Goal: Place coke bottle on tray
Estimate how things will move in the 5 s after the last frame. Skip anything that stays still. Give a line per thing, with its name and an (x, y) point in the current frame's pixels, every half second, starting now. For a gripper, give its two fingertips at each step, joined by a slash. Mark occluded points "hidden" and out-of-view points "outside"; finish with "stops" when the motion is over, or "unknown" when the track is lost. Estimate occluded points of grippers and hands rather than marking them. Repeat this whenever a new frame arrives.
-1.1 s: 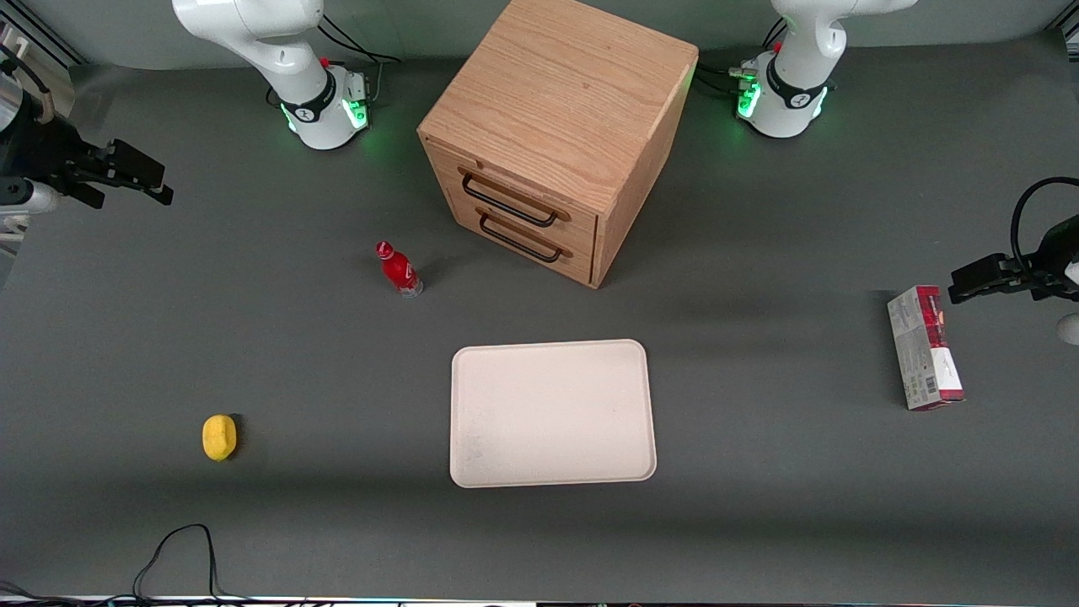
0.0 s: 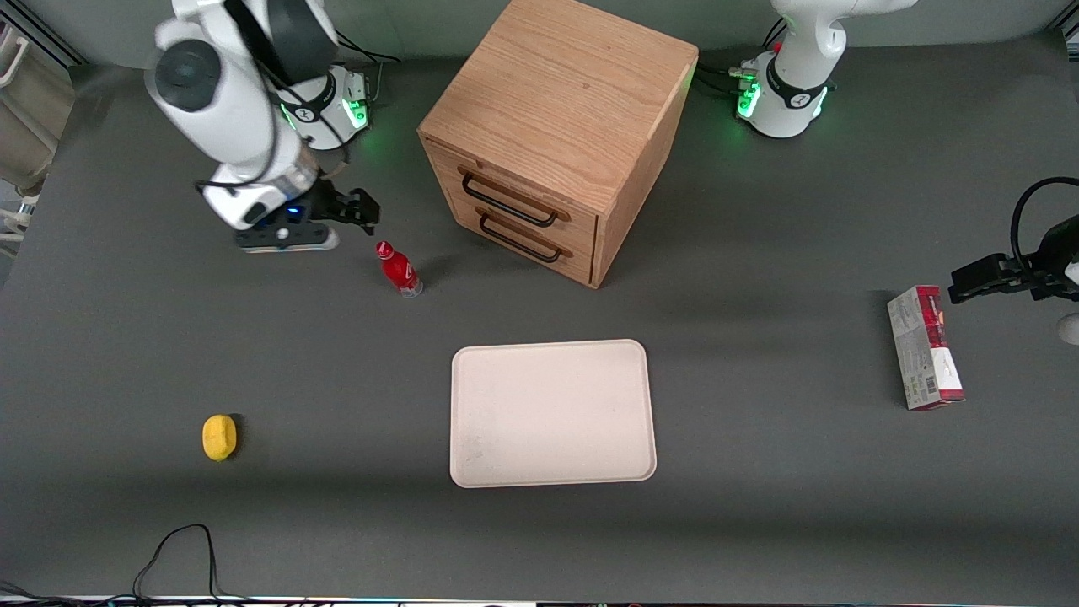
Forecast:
red coke bottle: (400, 270) (400, 270) (400, 270) (401, 272) (392, 281) (369, 312) (405, 362) (440, 412) (462, 443) stops
left gripper: (369, 231)/(376, 211) (395, 247)/(406, 227) (391, 258)/(411, 241) (390, 259)/(400, 247) (378, 268)/(388, 256) (350, 303)/(360, 289) (390, 358)/(399, 341) (430, 414)/(438, 394) (436, 428)/(442, 406) (383, 373)/(389, 351) (331, 317)/(336, 297)

